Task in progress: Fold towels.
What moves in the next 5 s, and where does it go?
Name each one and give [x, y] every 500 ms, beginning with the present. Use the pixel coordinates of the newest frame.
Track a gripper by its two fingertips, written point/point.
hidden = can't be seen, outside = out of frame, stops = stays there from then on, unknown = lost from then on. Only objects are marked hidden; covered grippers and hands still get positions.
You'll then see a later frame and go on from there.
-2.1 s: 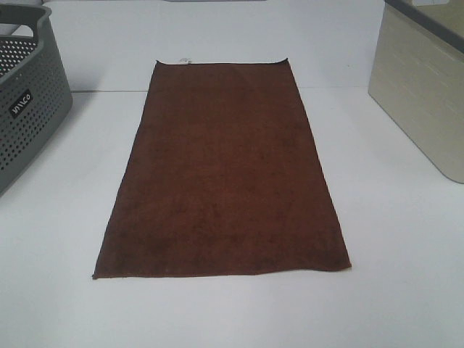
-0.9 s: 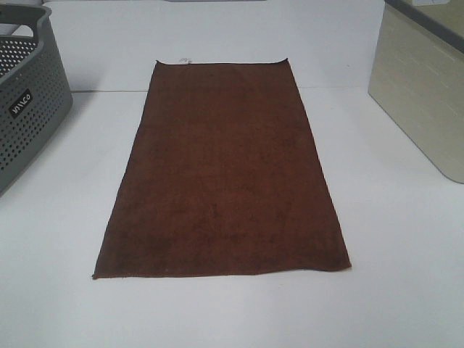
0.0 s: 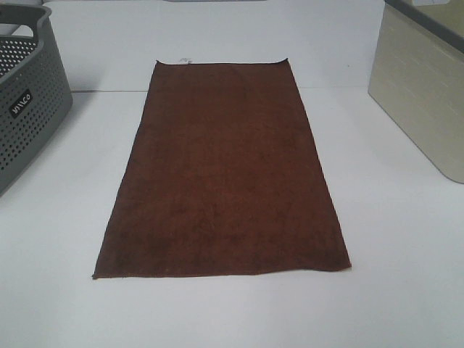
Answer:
left gripper: outside outside outside outside outside outside [67, 227]/[19, 249] [105, 225]/[65, 245] [129, 232]/[98, 248] [138, 237]/[127, 245] [135, 239]/[130, 244]
right gripper: outside outside outside outside outside outside [415, 206]/[454, 218] [357, 213]/[410, 225] [316, 224]/[358, 235] [312, 222]/[337, 231] [305, 224]/[331, 232]

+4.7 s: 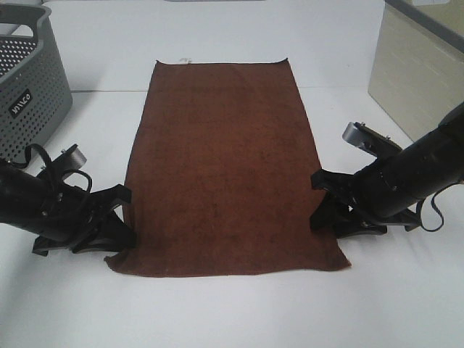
brown towel: [223, 178] [223, 178] [224, 177] [224, 175] [226, 179] [230, 185] [232, 185] [235, 182] [230, 166] [231, 146] [233, 140]
left gripper: [136, 239]/[130, 244] [135, 239]/[130, 244] [135, 237]/[131, 242] [136, 235]/[132, 240] [127, 245]/[124, 250] [117, 258]/[114, 264] [116, 249]/[113, 256] [118, 230]/[115, 236] [119, 156]/[117, 162] [142, 103]/[139, 107] [158, 88]/[144, 93]
right gripper: [312, 223]/[335, 231] [302, 225]/[328, 233] [304, 227]/[324, 233] [313, 229]/[320, 233] [327, 232]/[332, 236] [342, 236]/[347, 241] [349, 230]/[354, 235] [352, 218]/[356, 224] [322, 146]/[326, 150] [299, 89]/[303, 92] [291, 79]/[304, 81]

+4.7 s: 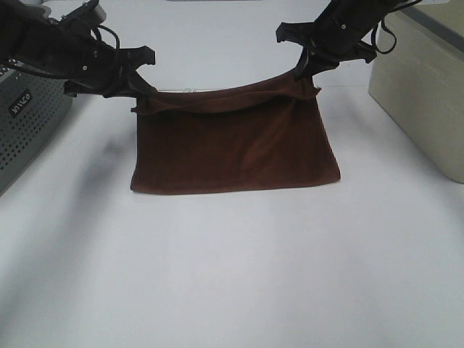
brown towel: [233, 140] [233, 140] [234, 140] [234, 140] [234, 140] [234, 140] [234, 140] [234, 140] [235, 151] [232, 171] [227, 165]
left gripper: [152, 91]/[149, 95] [161, 86]/[141, 92] [170, 82]/[134, 88] [172, 90]/[127, 96] [162, 114]/[115, 132] [160, 130]/[116, 147] [173, 148]/[132, 163] [162, 156]/[146, 158] [149, 170]/[145, 171] [136, 191]/[131, 191] [130, 174]/[125, 175]
right gripper: [294, 75]/[298, 78] [289, 81]/[307, 83] [284, 88]/[317, 89] [289, 95]/[330, 96] [296, 112]/[340, 117] [304, 136]/[344, 151] [302, 154]/[342, 167] [309, 156]/[328, 157] [327, 173]/[331, 171] [331, 195]/[335, 193] [324, 181]/[328, 180]

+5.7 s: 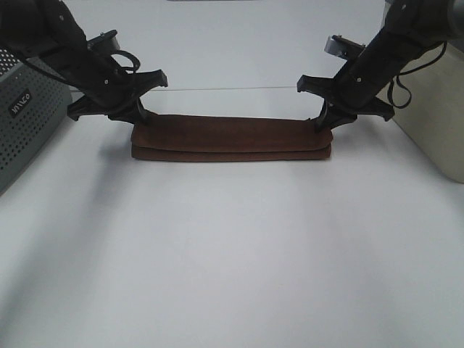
brown towel: [231, 138] [231, 143] [231, 143] [227, 143] [207, 142] [203, 133] [205, 131] [213, 137] [220, 141] stops
left gripper: [146, 120]/[142, 123] [161, 114]/[131, 127] [163, 125]/[122, 136] [154, 134]/[137, 143] [136, 123]/[130, 128] [164, 87]/[158, 91] [181, 64]/[169, 71] [189, 54]/[166, 68] [194, 45]/[161, 64] [183, 45]/[147, 62] [171, 46]/[134, 59]
right gripper: [317, 129]/[320, 129] [306, 137]/[329, 145] [302, 122]/[343, 132] [302, 122]/[343, 133] [302, 122]/[343, 133] [304, 122]/[346, 133] [292, 108]/[332, 124] [269, 82]/[303, 107] [248, 62]/[276, 95] [233, 75]/[261, 107] [219, 89]/[246, 120]

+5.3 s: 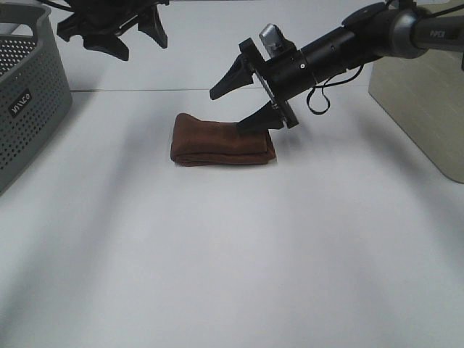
left gripper: [165, 46]/[127, 58] [92, 24]/[42, 23] [72, 0]/[25, 16] outside outside outside outside outside outside outside outside
right gripper: [212, 96]/[238, 127] [297, 65]/[345, 75] [376, 73]/[439, 75] outside outside outside outside outside outside outside outside

